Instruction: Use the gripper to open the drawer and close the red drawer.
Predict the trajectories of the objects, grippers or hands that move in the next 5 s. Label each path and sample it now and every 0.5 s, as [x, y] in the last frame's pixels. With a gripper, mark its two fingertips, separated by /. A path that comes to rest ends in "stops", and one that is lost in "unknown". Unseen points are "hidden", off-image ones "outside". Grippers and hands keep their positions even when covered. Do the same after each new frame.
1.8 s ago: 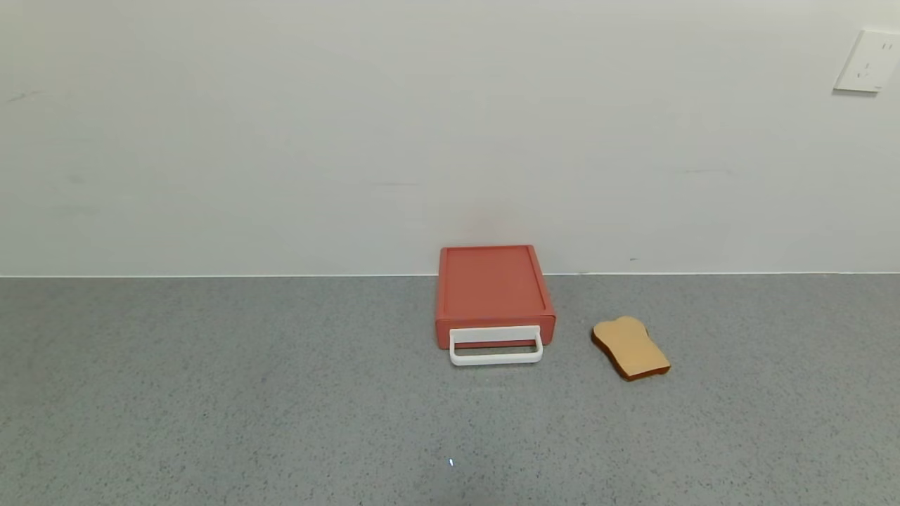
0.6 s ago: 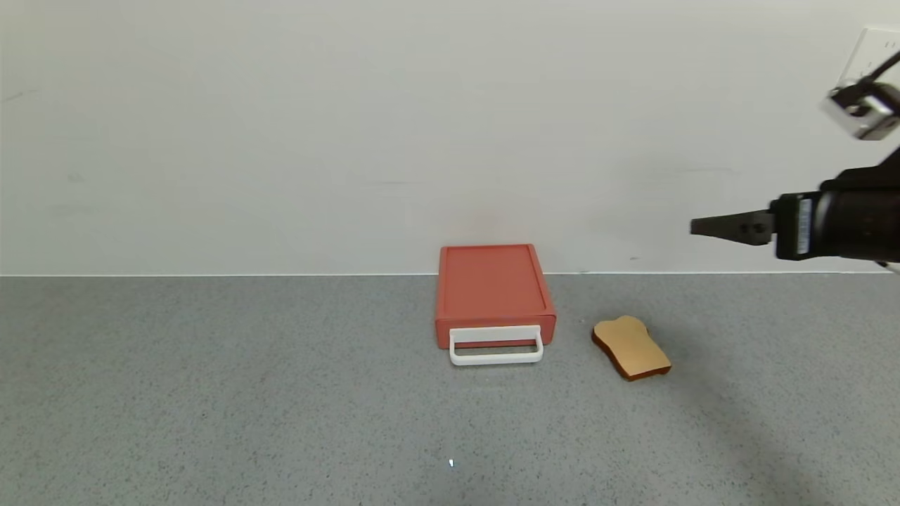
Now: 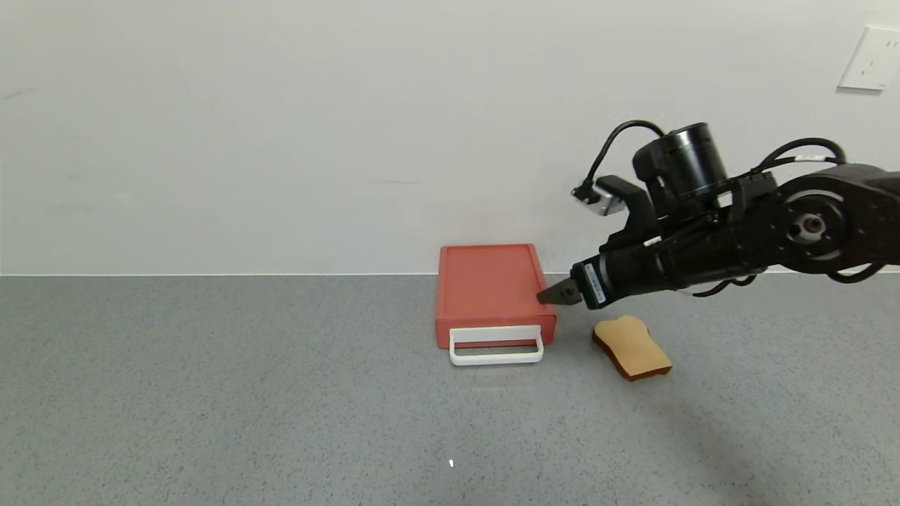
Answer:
red drawer with white handle: [494, 305] [494, 305] [494, 305] [494, 305] [494, 305] [494, 305] [494, 313] [497, 326] [500, 348] [503, 365] [505, 372]
robot's right gripper: [544, 292]/[596, 272] [491, 339]/[540, 308] [447, 371]/[495, 336] [439, 372]/[485, 338] [439, 370]/[484, 338] [436, 380]/[483, 348] [437, 397]/[485, 365] [437, 422]/[489, 389] [438, 452]/[494, 417] [435, 475]/[495, 437] [442, 486]/[504, 446]

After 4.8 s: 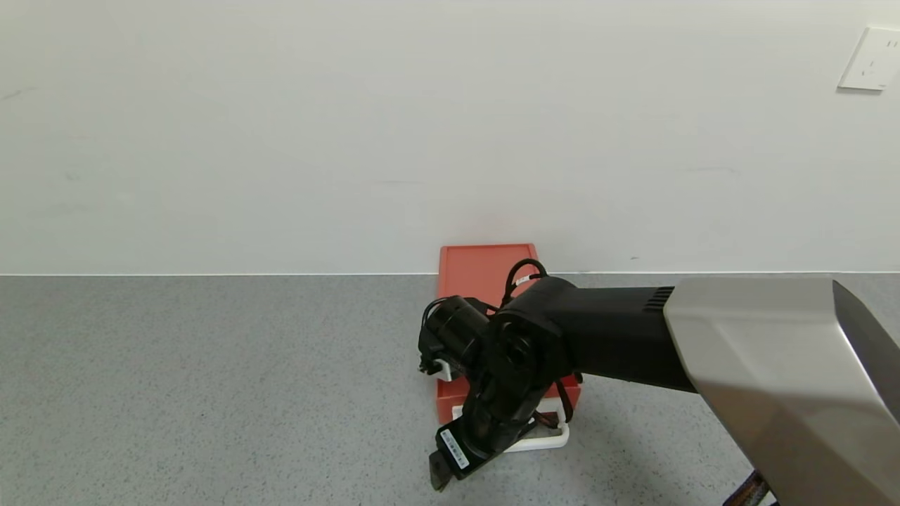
robot's right gripper: [439, 482]/[500, 443] [440, 489]/[502, 448] [440, 485]/[504, 443] [455, 463]/[525, 418] [529, 405]/[600, 372] [580, 328]/[641, 323] [619, 294]/[666, 298] [639, 285]/[683, 294] [635, 303]/[689, 305] [589, 362]/[660, 353] [537, 403]/[613, 390]

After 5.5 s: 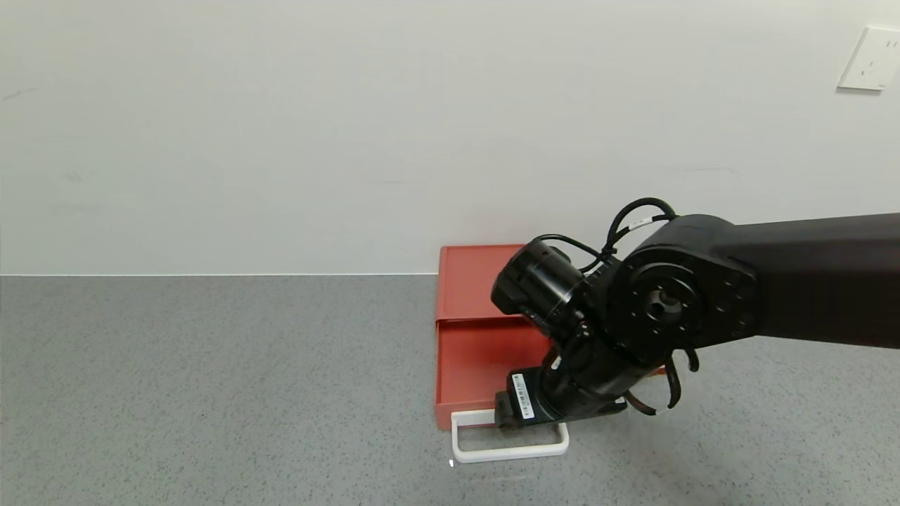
red drawer with white handle: [505, 378] [505, 378] [505, 378] [504, 373] [501, 363] [500, 347] [498, 331] [496, 319] [495, 309] stops
robot's right gripper: [502, 423]/[578, 410] [479, 430]/[553, 416] [478, 426]/[551, 414] [475, 421]/[546, 411] [470, 402]/[538, 393] [466, 381]/[531, 374] [461, 359]/[523, 354] [462, 346]/[522, 342] [461, 332]/[519, 329] [461, 328]/[517, 324] [461, 326]/[519, 321]

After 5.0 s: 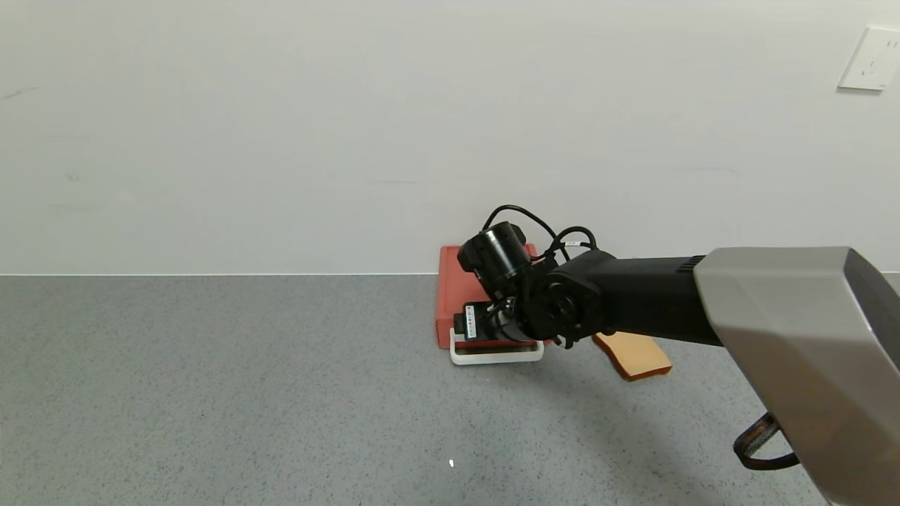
robot's right gripper: [461, 326]/[519, 321] [464, 304]/[528, 294] [550, 261]/[611, 243] [741, 234]/[803, 213] outside outside outside outside outside outside outside

